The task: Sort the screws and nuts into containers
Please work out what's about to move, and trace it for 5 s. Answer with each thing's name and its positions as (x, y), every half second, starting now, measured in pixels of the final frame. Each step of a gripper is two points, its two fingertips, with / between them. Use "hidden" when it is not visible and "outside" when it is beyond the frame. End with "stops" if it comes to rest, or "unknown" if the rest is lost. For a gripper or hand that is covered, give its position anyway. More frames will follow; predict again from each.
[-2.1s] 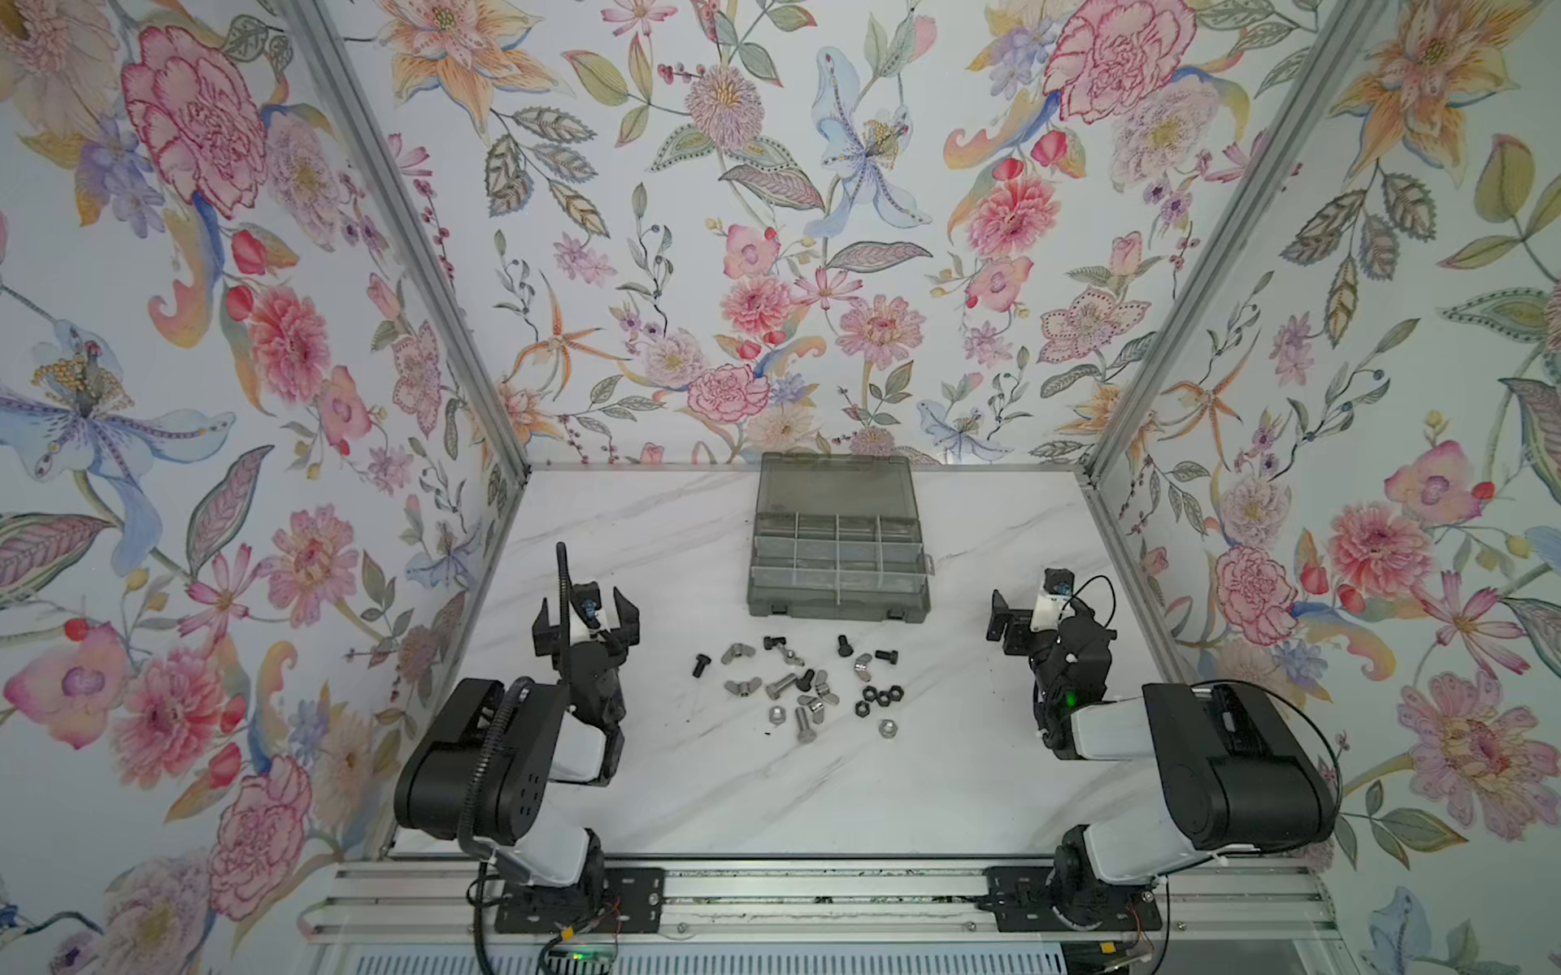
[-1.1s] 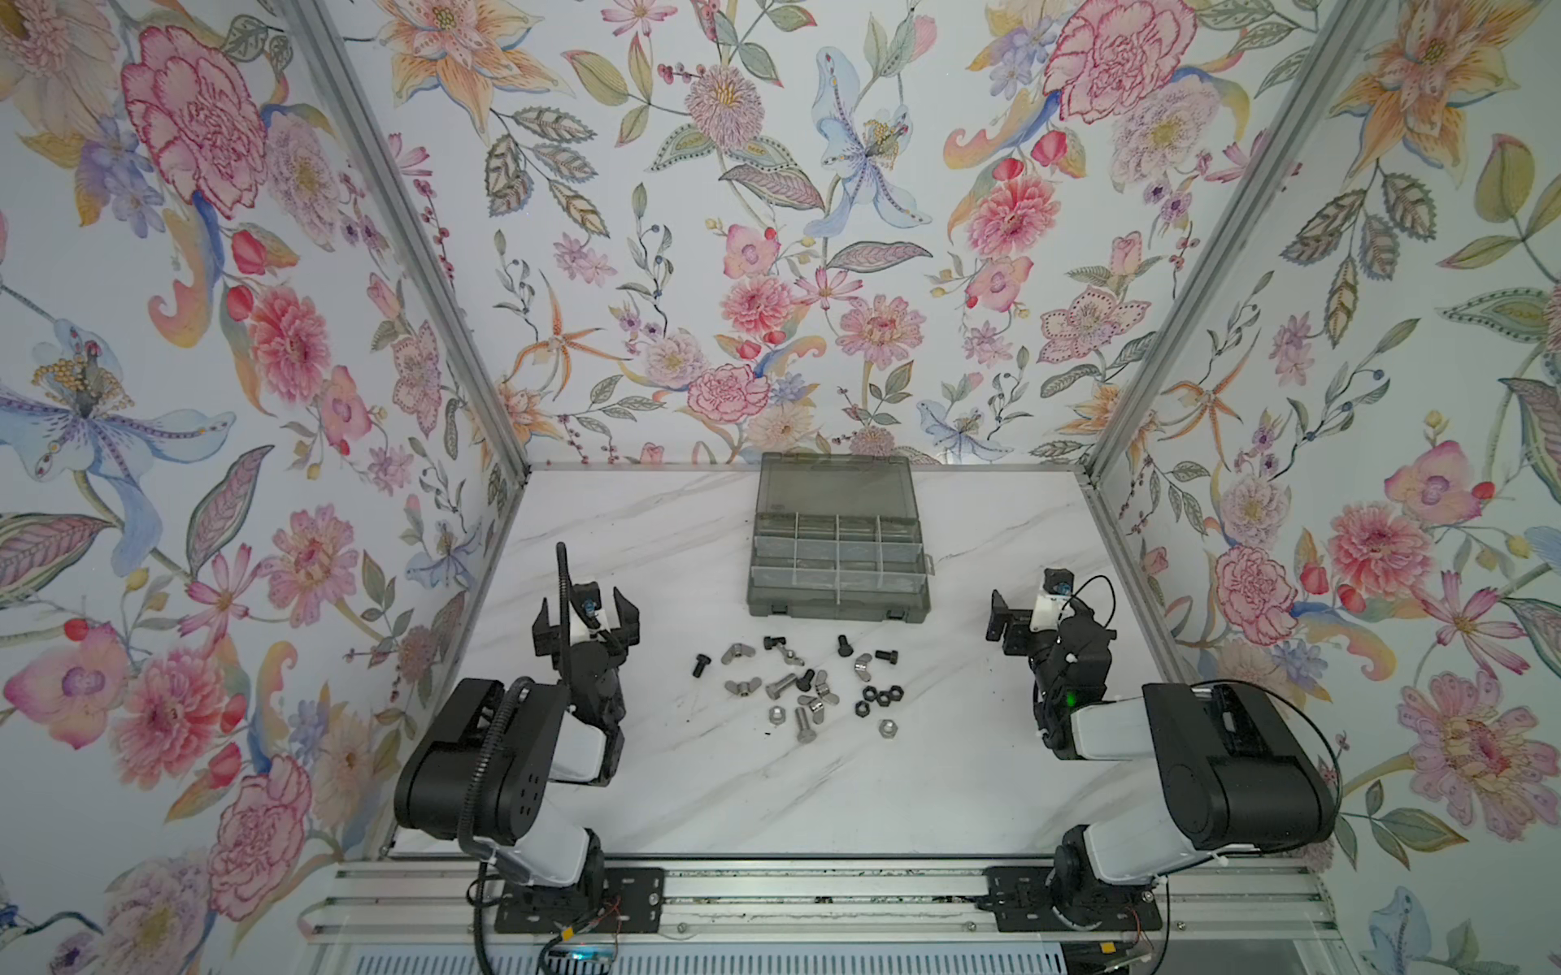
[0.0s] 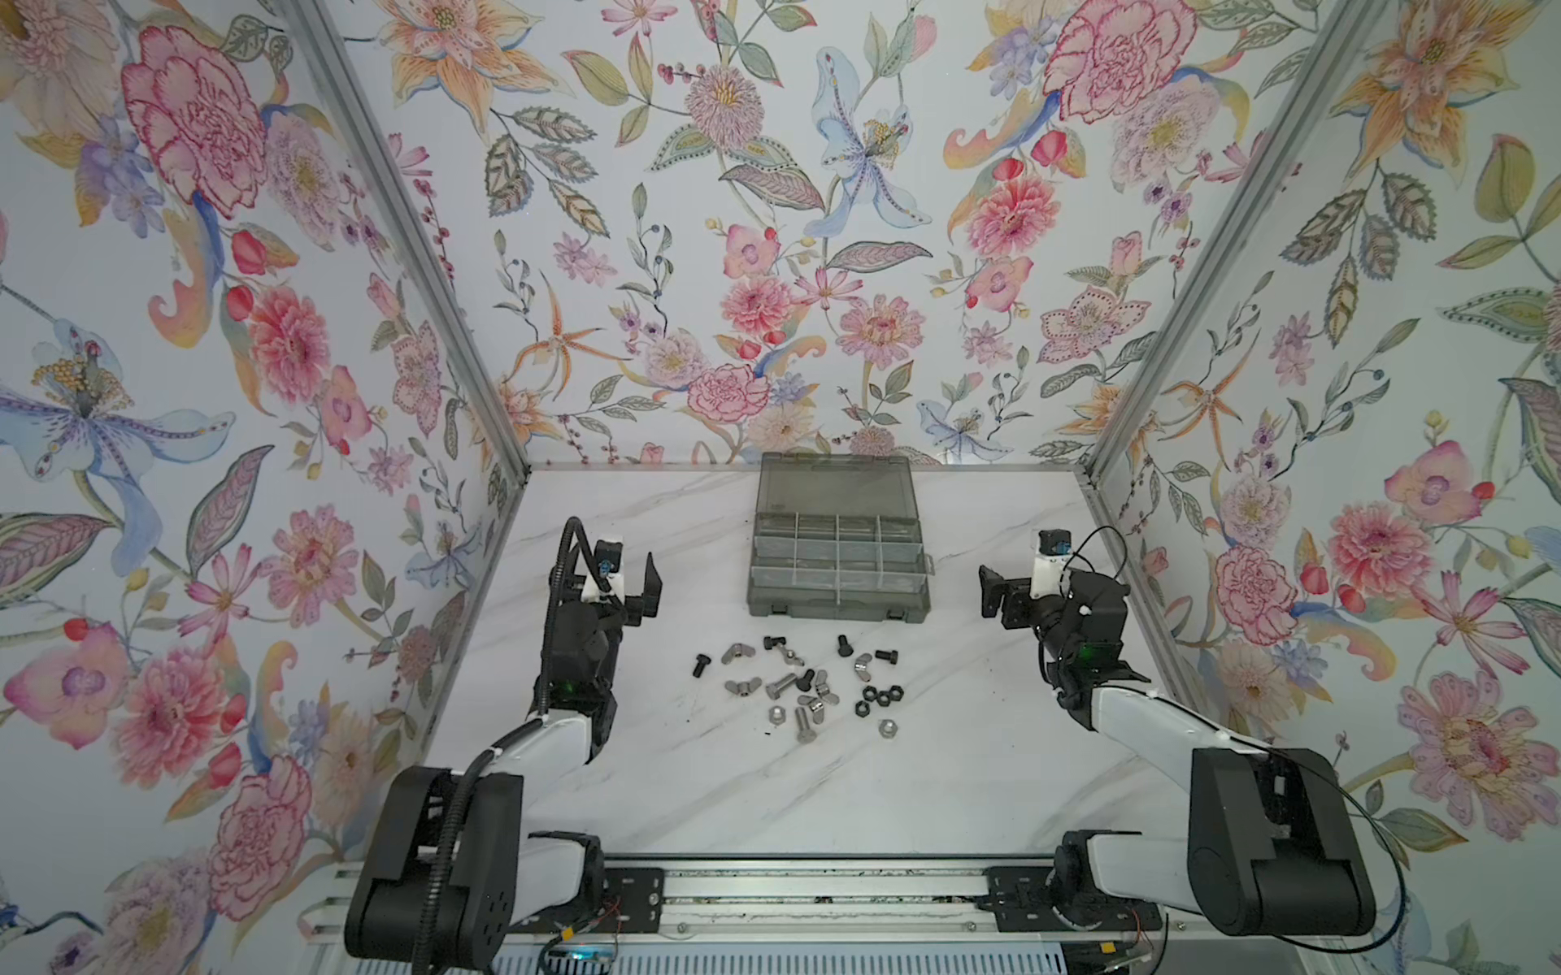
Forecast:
silver wing nut: (737, 653) (737, 653) (737, 653) (737, 653) hidden hidden (737, 653) (737, 653) (737, 653) (739, 648) (742, 603)
left gripper: (576, 553)/(649, 551) (660, 579)/(711, 585) (710, 609)/(739, 619) (728, 630)/(750, 640) (737, 643)/(758, 656) (734, 646)/(755, 658) (732, 648)/(751, 661) (734, 649)/(749, 660) (740, 650)/(750, 657) (741, 643)/(754, 650) (743, 598)/(752, 605)
right gripper: (980, 568)/(1044, 570) (906, 602)/(952, 593) (885, 628)/(927, 617) stops

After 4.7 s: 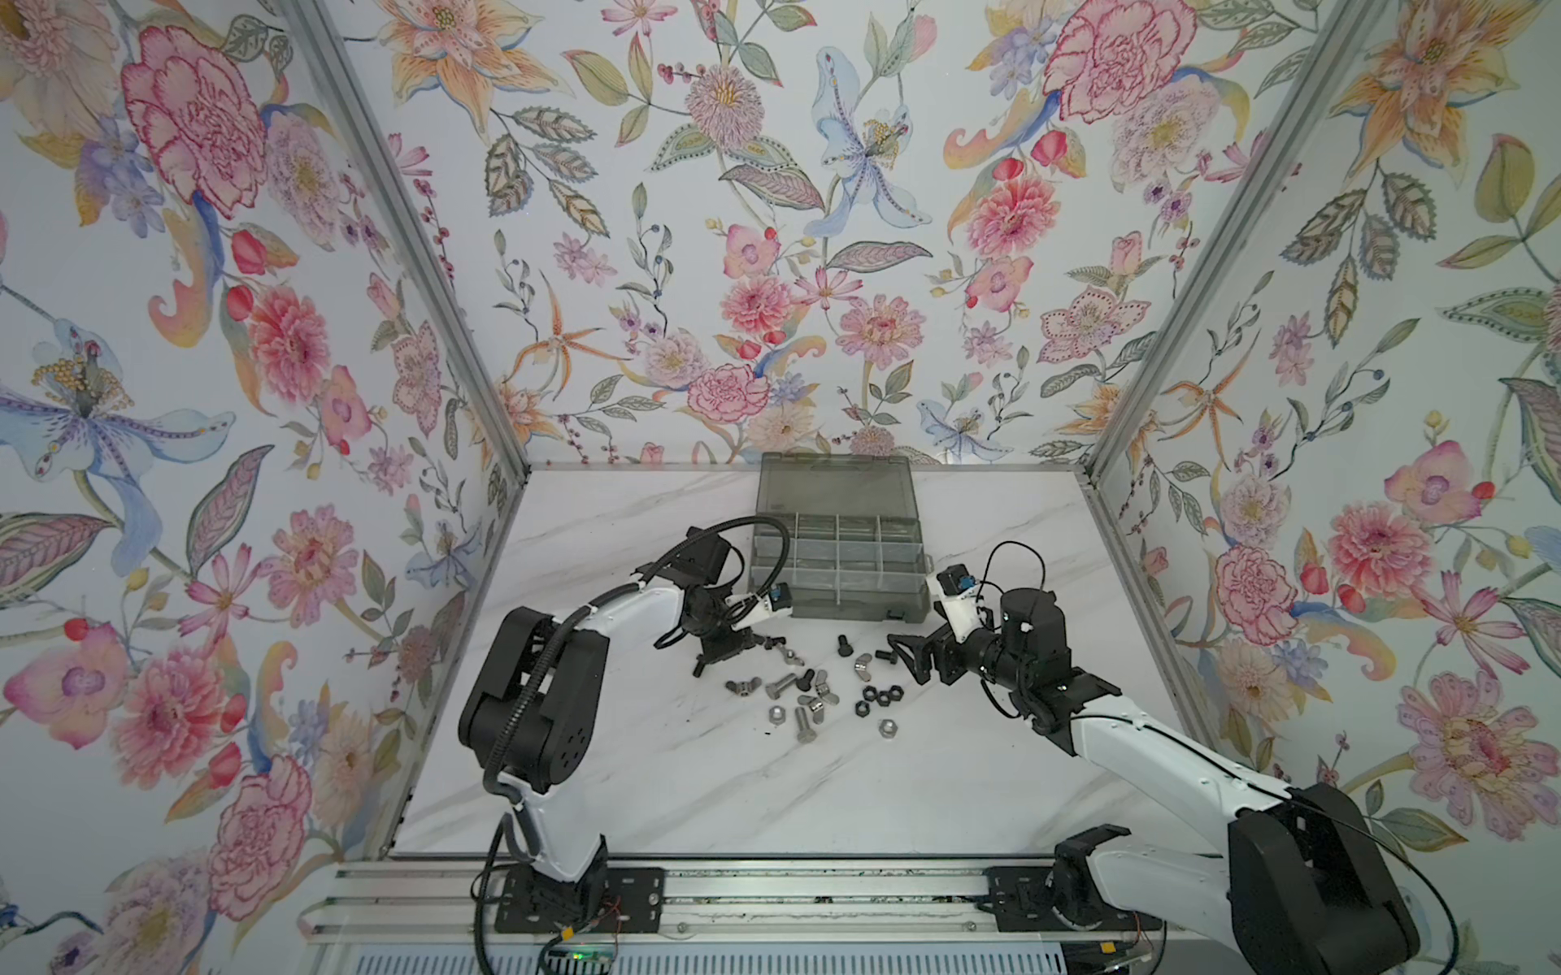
silver wing nut: (739, 641) (744, 578) (751, 567) (758, 556) (763, 563) stops
left gripper: (741, 636)/(754, 643) (744, 573)/(751, 580) (751, 561)/(759, 568) (758, 548)/(766, 556) (758, 546)/(773, 558) (766, 551)/(788, 561) (751, 561)/(776, 573) (727, 578)/(749, 593) (702, 596)/(722, 613) (698, 604)/(717, 620) (698, 608)/(717, 624)
right gripper: (885, 636)/(929, 626) (883, 636)/(929, 626) (883, 637)/(928, 629) (883, 639)/(927, 631) (883, 641)/(927, 631) (883, 641)/(927, 631) (827, 622)/(863, 614) (789, 654)/(819, 643) (752, 686)/(775, 672) (741, 694)/(762, 679) (738, 697)/(757, 681)

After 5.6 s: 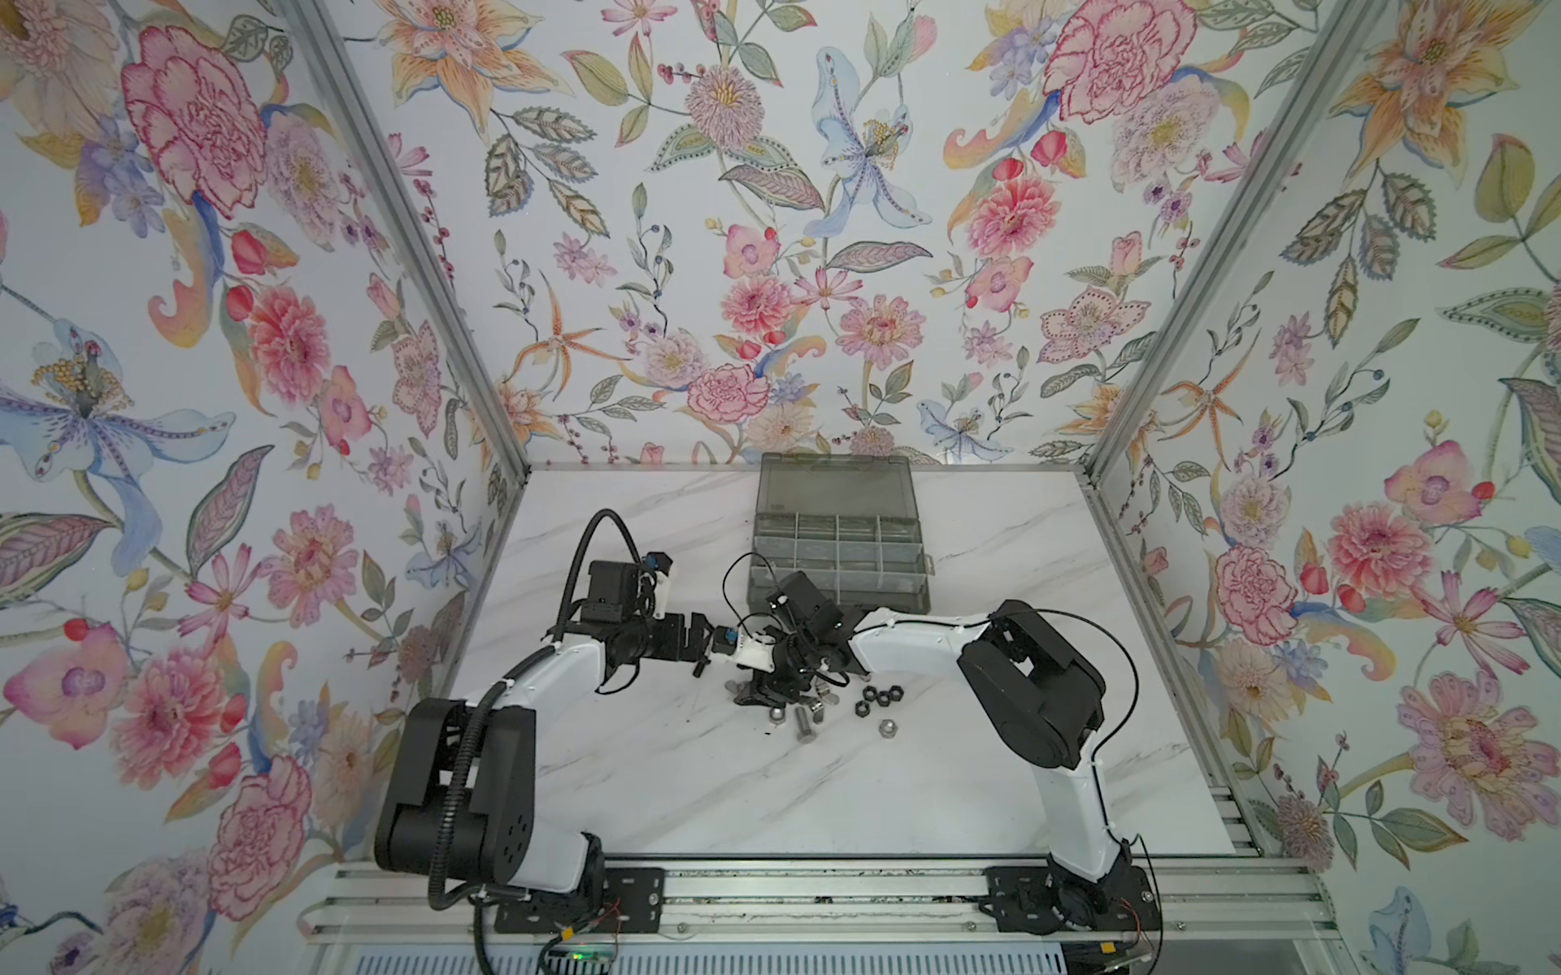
silver wing nut: (741, 687) (741, 687) (741, 687) (743, 683) (753, 627) (773, 567) stops
left gripper: (698, 614)/(717, 629) (698, 614)/(717, 629) (698, 614)/(717, 629) (698, 614)/(717, 629) (698, 614)/(718, 629) (699, 612)/(721, 629) (700, 612)/(722, 629) (698, 612)/(722, 629) (698, 614)/(722, 629) (713, 617)/(737, 633) (737, 622)/(758, 639)
right gripper: (734, 700)/(751, 682) (736, 700)/(749, 682) (737, 696)/(745, 684) (737, 691)/(744, 681) (745, 633)/(753, 624) (765, 571)/(773, 563) (775, 554)/(782, 547) (773, 560)/(785, 549) (780, 559)/(793, 547) (796, 588)/(809, 576) (815, 634)/(829, 621)

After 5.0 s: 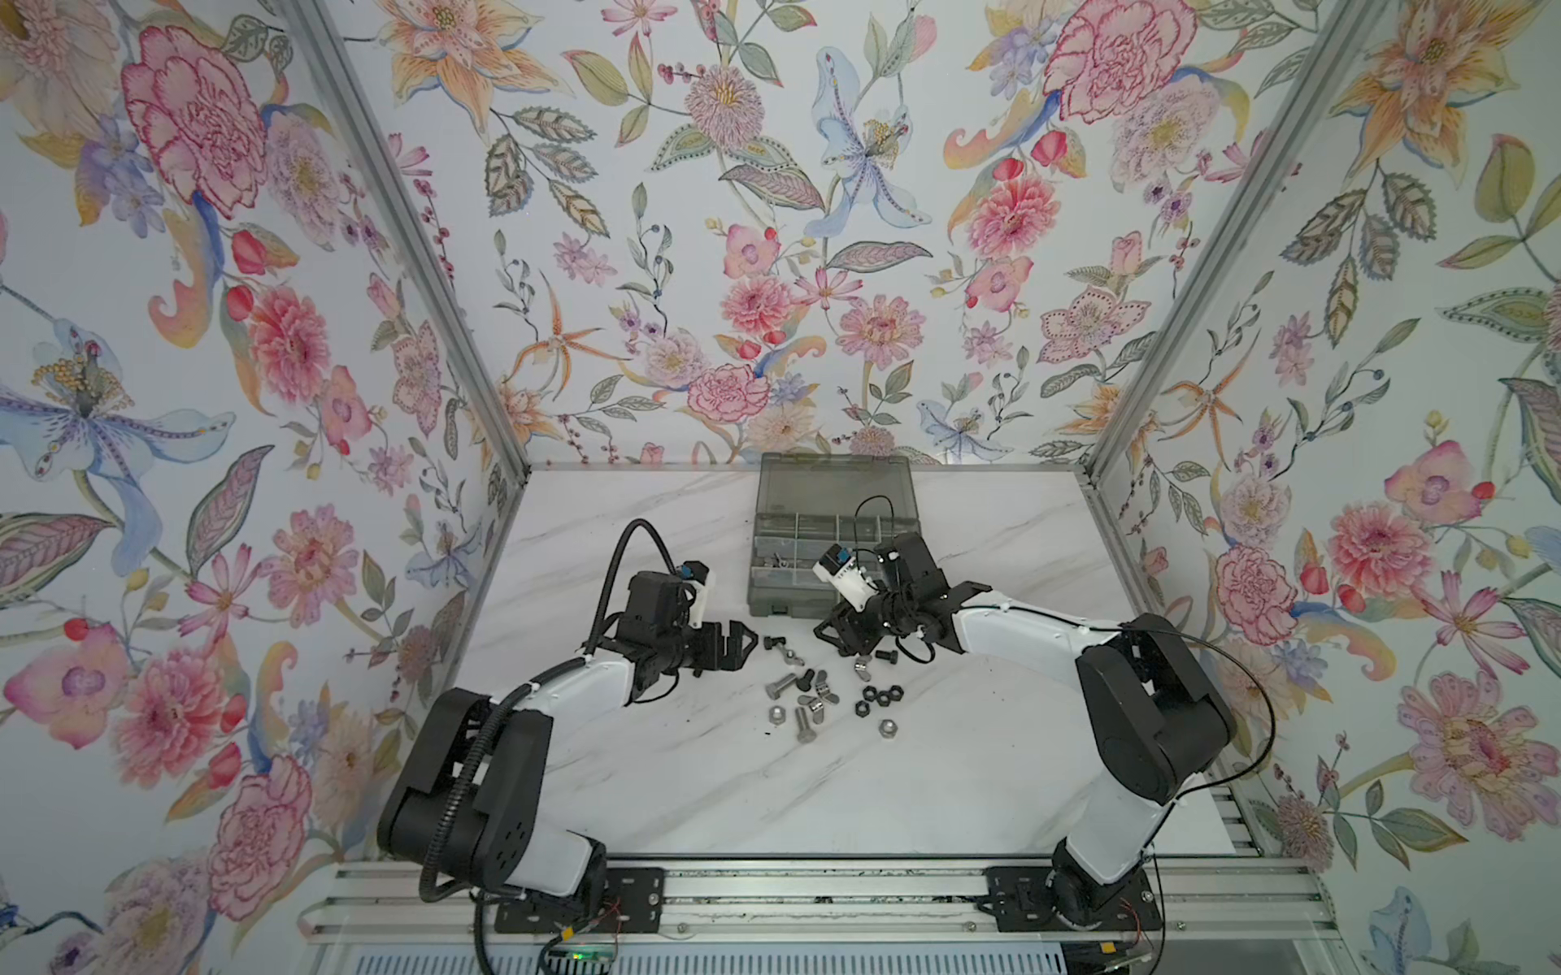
silver wing nut: (793, 656) (793, 656) (793, 656) (793, 656) (793, 656) (802, 636) (810, 597) (785, 541) (783, 550) (778, 558) (776, 561)
right gripper: (815, 634)/(829, 622) (800, 648)/(815, 635) (786, 663)/(800, 648) (781, 665)/(796, 651) (784, 662)/(793, 653) (795, 641)/(802, 634) (803, 602)/(810, 595) (778, 545)/(785, 538) (776, 555)/(783, 548) (776, 558)/(788, 546) (800, 578)/(810, 565)

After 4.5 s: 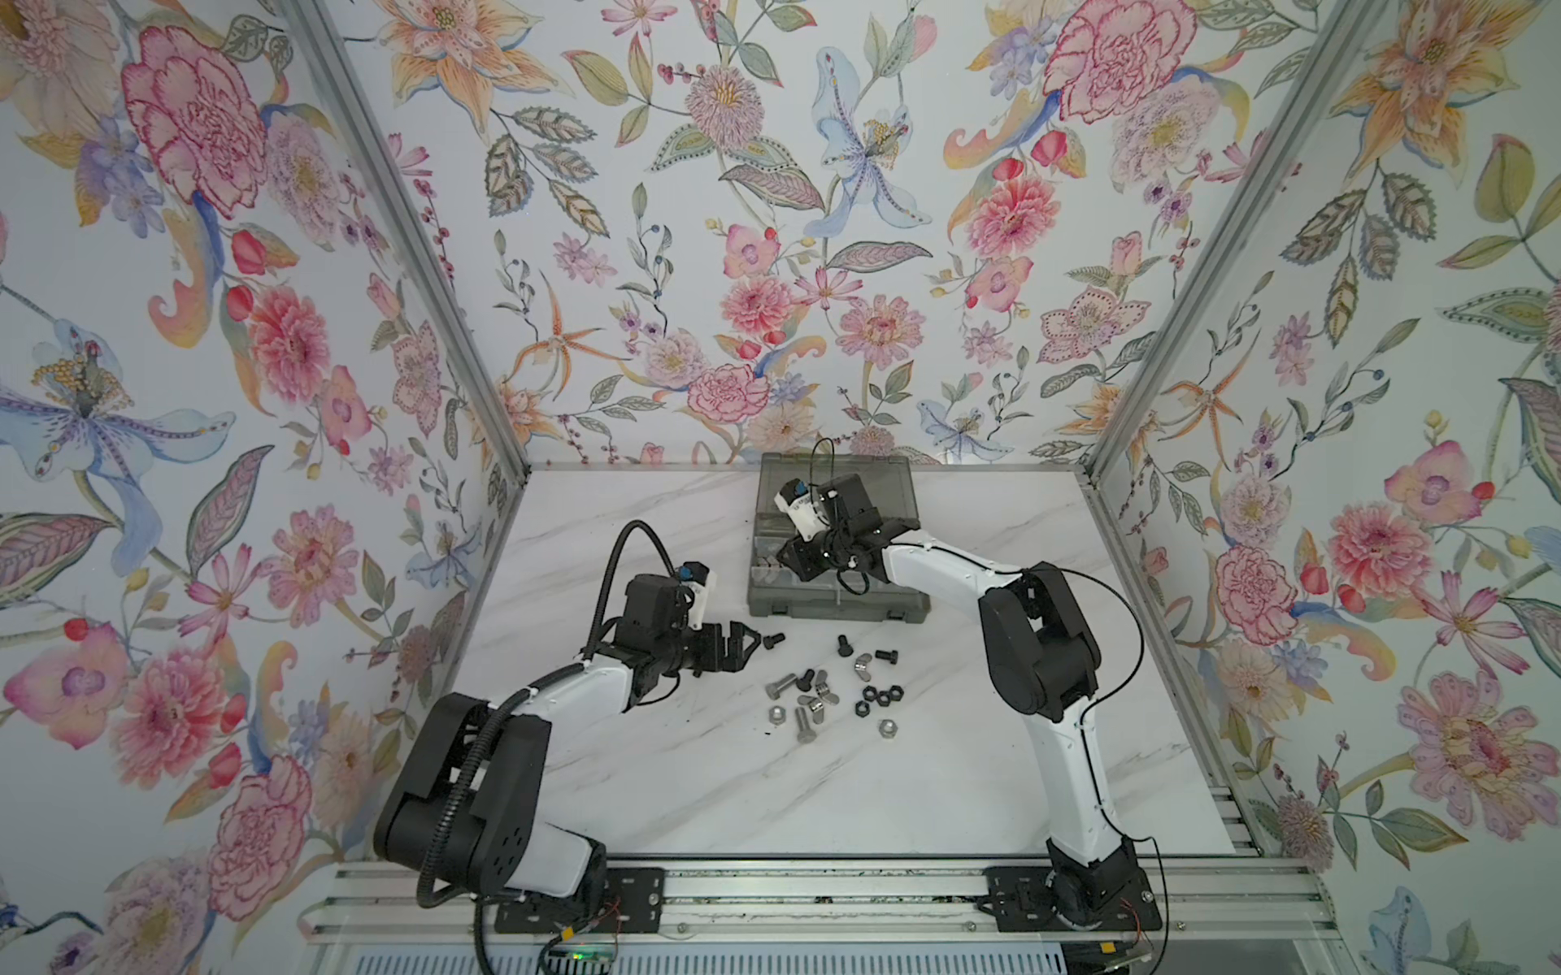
silver wing nut: (812, 707) (812, 707) (812, 707) (812, 707) (812, 707) (812, 707) (812, 707) (812, 707) (818, 691) (807, 601) (788, 555)
right gripper: (776, 558)/(788, 546) (800, 578)/(810, 565) (810, 673)/(820, 660) (813, 713)/(823, 699) (812, 714)/(822, 700) (810, 714)/(818, 700) (808, 714)/(813, 700) (807, 710)/(814, 702) (813, 694)/(819, 686) (802, 604)/(807, 597) (783, 557)/(788, 550)

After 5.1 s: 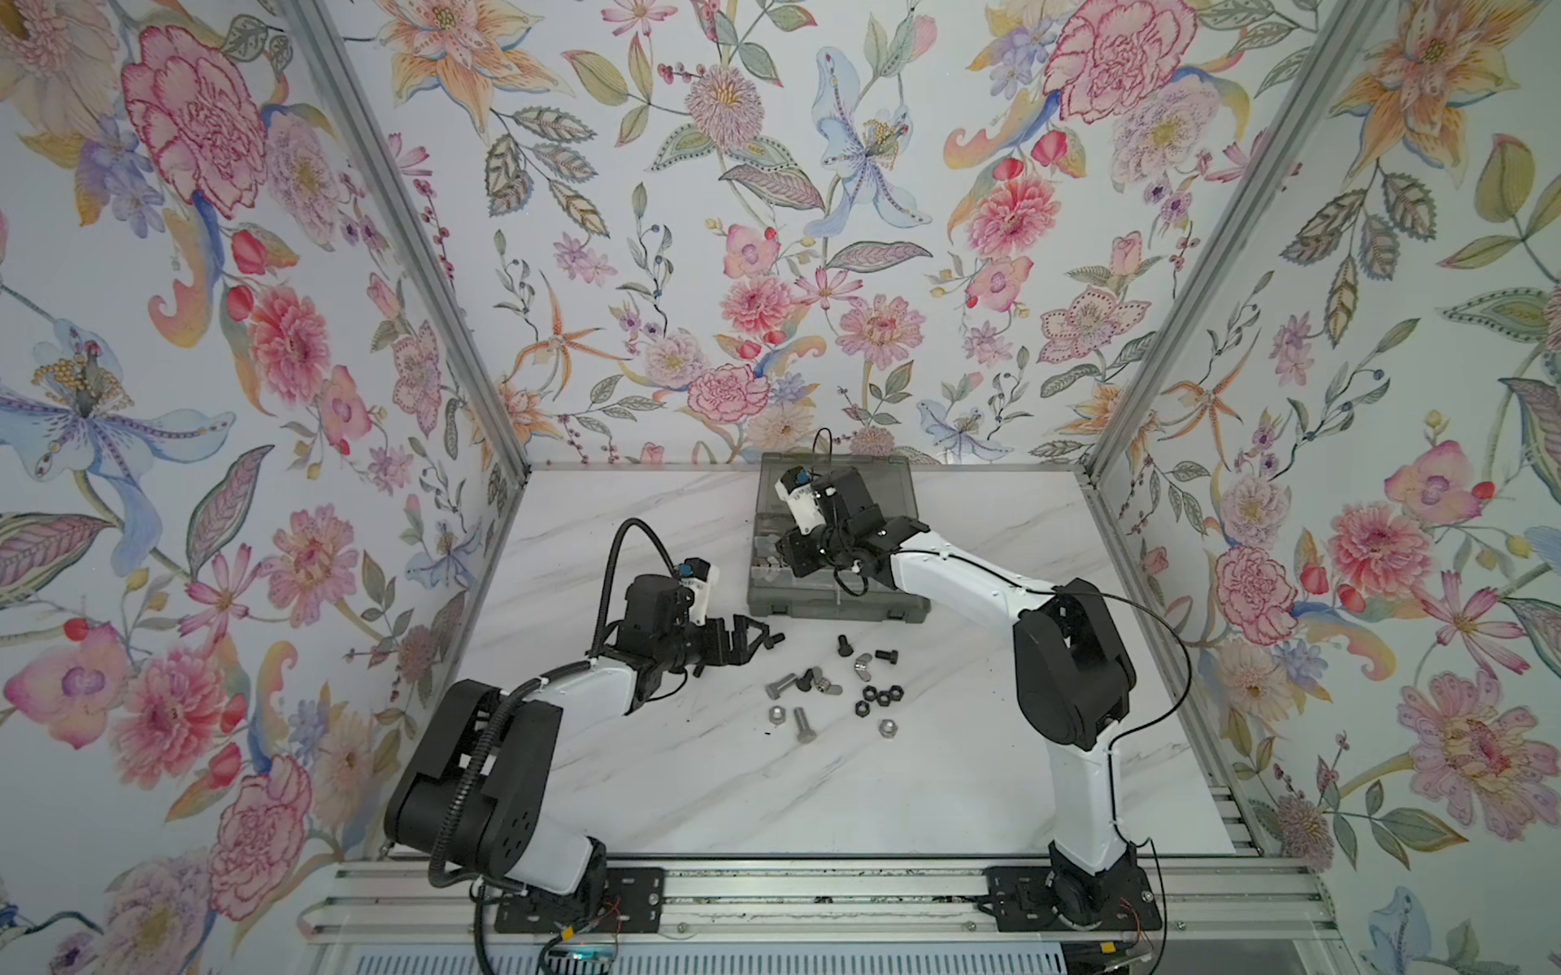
right gripper: (778, 551)/(783, 544) (768, 551)/(773, 544) (783, 548)/(788, 541) (782, 549)/(788, 540) (777, 551)/(787, 539) (780, 559)/(790, 547) (811, 607)/(821, 595) (821, 678)/(833, 665) (812, 693)/(827, 678) stops

